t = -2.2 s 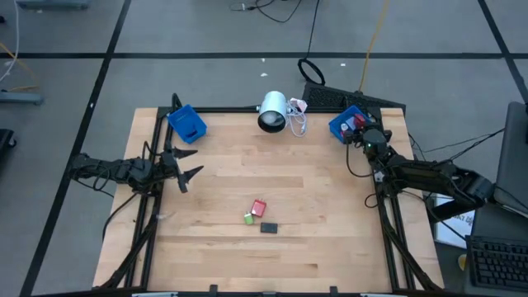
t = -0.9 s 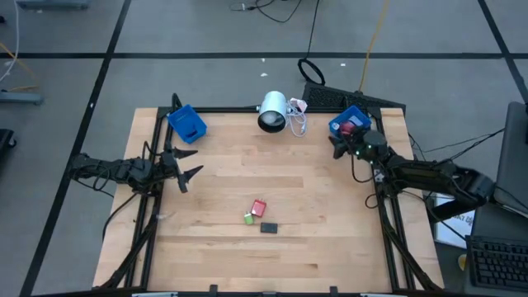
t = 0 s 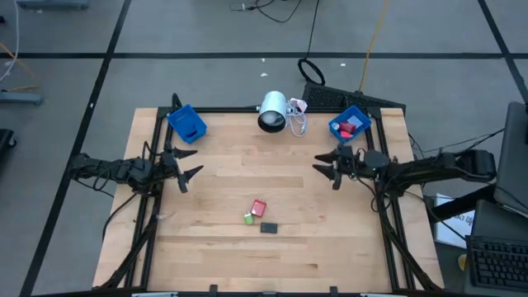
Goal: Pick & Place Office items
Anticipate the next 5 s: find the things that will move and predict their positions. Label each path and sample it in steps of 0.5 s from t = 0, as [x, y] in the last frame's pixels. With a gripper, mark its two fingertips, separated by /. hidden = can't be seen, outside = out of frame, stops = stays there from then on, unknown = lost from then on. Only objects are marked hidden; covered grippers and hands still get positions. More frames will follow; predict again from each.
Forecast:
dark gray rectangular block: [269, 228] [269, 228] [269, 228] [269, 228] [268, 230] [268, 232] [270, 230] [275, 221] [281, 212] [291, 188] [300, 163]
robot's right gripper: [313, 165]/[314, 158] [295, 189]/[295, 179] [270, 220]/[269, 206] [274, 234]/[271, 219] [279, 244]/[274, 229] [271, 241]/[268, 226] [269, 233]/[268, 220] [272, 229]/[270, 221] [285, 216]/[284, 207] [305, 191]/[305, 183] [308, 161]/[310, 153]

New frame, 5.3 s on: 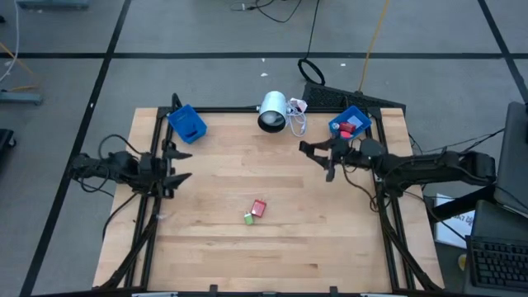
dark gray rectangular block: [306, 148] [293, 146] [278, 153] [273, 155] [273, 155] [274, 151] [275, 149] [275, 149] [262, 144] [246, 139] [230, 134]
robot's left gripper: [193, 156]/[193, 173] [187, 137]/[191, 151] [210, 145]/[214, 159] [231, 140]/[236, 148] [265, 147]/[271, 153] [266, 145]/[273, 151] [267, 147]/[273, 152] [269, 147]/[271, 149] [269, 142]/[271, 145] [265, 141]/[266, 144] [234, 135]/[237, 137]
robot's right gripper: [307, 154]/[308, 146] [294, 149]/[295, 141] [278, 158]/[277, 150] [275, 160]/[275, 152] [275, 158]/[277, 150] [276, 154]/[278, 145] [276, 153]/[278, 145] [275, 155]/[277, 147] [274, 157]/[277, 144] [276, 153]/[280, 140] [275, 152]/[280, 140]

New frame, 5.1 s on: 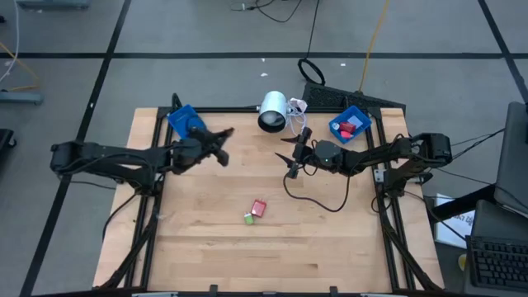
dark gray rectangular block: [227, 133] [200, 132] [185, 130] [177, 130] [176, 133] [182, 137] hidden hidden hidden hidden hidden
robot's left gripper: [226, 133]/[229, 135] [200, 130]/[203, 131] [188, 129]/[191, 129] [177, 126]/[182, 126] [178, 128]/[183, 127] [199, 150]/[204, 152] [182, 165]/[195, 170] [175, 160]/[187, 161] [189, 160]/[197, 163] [183, 157]/[190, 159] [177, 159]/[184, 160]

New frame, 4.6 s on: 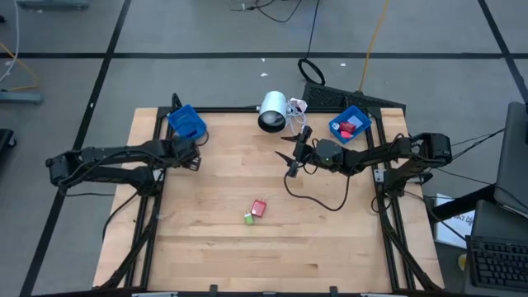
dark gray rectangular block: hidden hidden hidden hidden hidden hidden hidden [223, 157] [196, 121] [193, 124] [191, 126]
robot's left gripper: [178, 157]/[185, 159] [178, 158]/[184, 159] [207, 168]/[212, 170] [217, 162]/[223, 169] [211, 160]/[213, 173] [213, 167]/[215, 177] [211, 163]/[216, 173] [220, 157]/[224, 162] [196, 119]/[203, 121] [178, 118]/[185, 118] [175, 118]/[185, 118]

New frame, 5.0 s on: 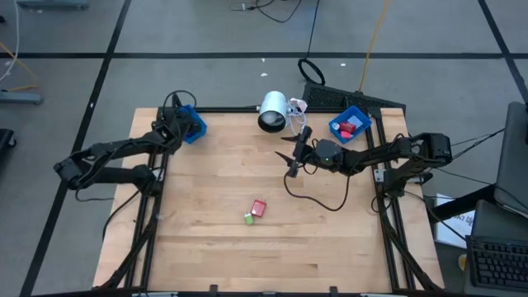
small green cylinder with white end: [248, 219] [248, 219] [248, 219] [248, 219] [248, 219] [249, 218] [250, 216] [245, 209] [244, 188] [250, 182] [257, 176]
robot's left gripper: [175, 118]/[185, 118] [174, 120]/[191, 119] [218, 143]/[224, 151] [238, 177]/[241, 190] [247, 204]/[249, 219] [249, 211]/[252, 225] [249, 210]/[253, 221] [250, 204]/[253, 212] [246, 183]/[251, 192] [249, 173]/[253, 182] [258, 169]/[261, 178]
robot's right gripper: [275, 151]/[280, 139] [275, 151]/[280, 139] [275, 151]/[280, 139] [274, 153]/[278, 140] [275, 154]/[278, 142] [275, 154]/[278, 142] [275, 155]/[279, 142] [275, 155]/[279, 142] [275, 155]/[279, 143] [276, 157]/[280, 145] [274, 179]/[274, 166]

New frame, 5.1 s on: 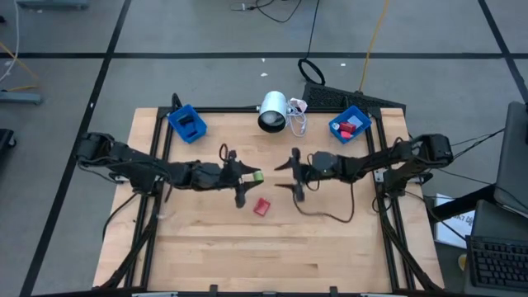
small green cylinder with white end: [258, 176] [261, 181] [265, 182] [273, 182] [274, 184] [275, 184] [281, 174] [302, 154] [325, 130] [343, 117] [352, 112]
robot's left gripper: [260, 170]/[263, 179] [263, 176]/[264, 185] [269, 179]/[270, 187] [276, 178]/[277, 187] [276, 177]/[277, 186] [271, 169]/[271, 185] [241, 166]/[242, 181] [218, 153]/[223, 166] [208, 144]/[214, 155] stops
robot's right gripper: [274, 183]/[274, 170] [273, 192]/[272, 181] [270, 195]/[270, 181] [270, 193]/[269, 182] [270, 191]/[269, 184] [270, 189]/[270, 181] [275, 178]/[275, 169] [296, 159]/[297, 151] [319, 130]/[324, 125] [340, 112]/[346, 110] [346, 112]/[353, 111]

